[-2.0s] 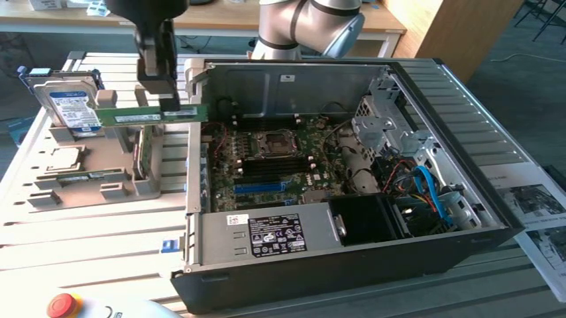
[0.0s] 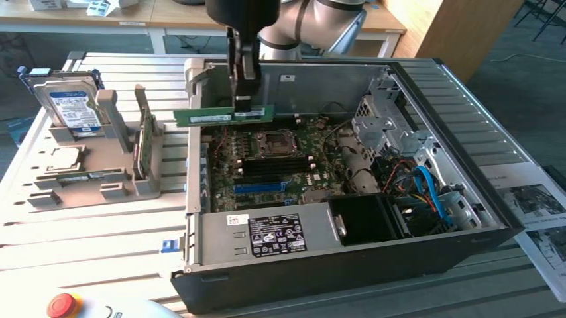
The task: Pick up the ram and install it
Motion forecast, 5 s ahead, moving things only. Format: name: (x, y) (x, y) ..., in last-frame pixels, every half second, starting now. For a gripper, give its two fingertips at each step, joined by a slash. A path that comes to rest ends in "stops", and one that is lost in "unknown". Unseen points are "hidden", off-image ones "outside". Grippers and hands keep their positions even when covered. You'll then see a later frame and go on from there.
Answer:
green RAM stick: (224, 116) (240, 116) (256, 117) (272, 118) (287, 118) (296, 118) (302, 118) (302, 117) (301, 116) (299, 111) (297, 107)
gripper: (239, 111)/(239, 111) (255, 111)/(256, 112) (272, 112)/(272, 113) (287, 113)/(288, 113) (303, 113)/(303, 114) (316, 113)/(317, 114) (318, 113)/(318, 114) (318, 113)/(318, 114) (317, 113)/(318, 114) (315, 106)/(315, 107) (311, 101)/(311, 102)

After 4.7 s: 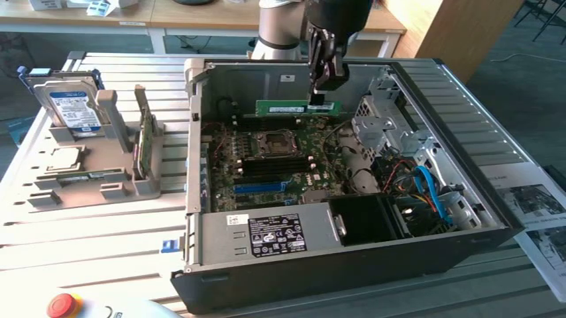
green RAM stick: (298, 109) (296, 105) (294, 102) (291, 99) stops
gripper: (313, 104)/(313, 104) (310, 100)/(310, 100) (307, 95)/(308, 96) (306, 94)/(306, 94) (303, 92)/(303, 93) (302, 92)/(303, 93) (302, 92)/(303, 93) (302, 92)/(303, 93) (302, 92)/(302, 93) (302, 94)/(302, 95) (301, 98)/(301, 99)

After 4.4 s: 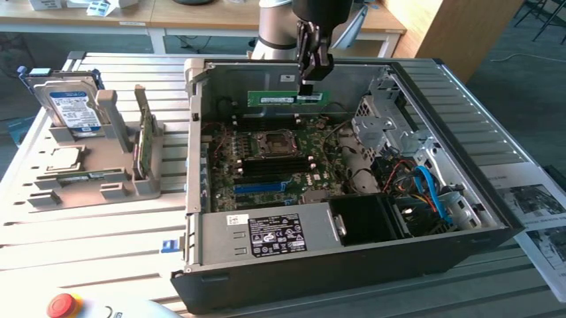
green RAM stick: (288, 99) (288, 101) (287, 102) (287, 104) (287, 105) (288, 106) (289, 108) (289, 110) (290, 112) (290, 115) (290, 118)
gripper: (302, 94)/(302, 94) (301, 97)/(301, 98) (301, 100)/(301, 100) (301, 100)/(301, 100) (301, 100)/(301, 100) (301, 100)/(301, 101) (302, 103)/(302, 104) (302, 105)/(302, 106) (303, 108)/(303, 108) (303, 110)/(303, 111) (303, 113)/(303, 114)

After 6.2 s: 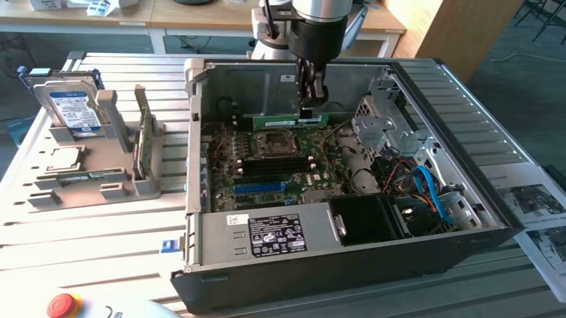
green RAM stick: (291, 122) (290, 122) (290, 122) (288, 122) (287, 122) (286, 122) (285, 122) (281, 123) (280, 124) (280, 125) (280, 129)
gripper: (303, 117)/(303, 118) (303, 117)/(303, 118) (302, 117)/(302, 118) (300, 117)/(300, 117) (299, 116)/(299, 117) (299, 117)/(299, 117) (297, 118)/(297, 118) (292, 118)/(292, 119) (292, 118)/(292, 119) (293, 121)/(293, 121) (293, 125)/(293, 125)

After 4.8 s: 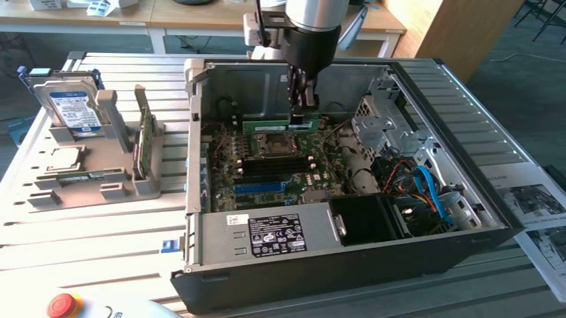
green RAM stick: (280, 127) (280, 132) (280, 136) (279, 141) (279, 147) (279, 153) (279, 160) stops
gripper: (293, 123)/(293, 124) (293, 127)/(293, 128) (292, 132)/(292, 133) (292, 137)/(292, 138) (291, 141)/(291, 142) (290, 149)/(290, 150) (289, 157)/(289, 157) stops

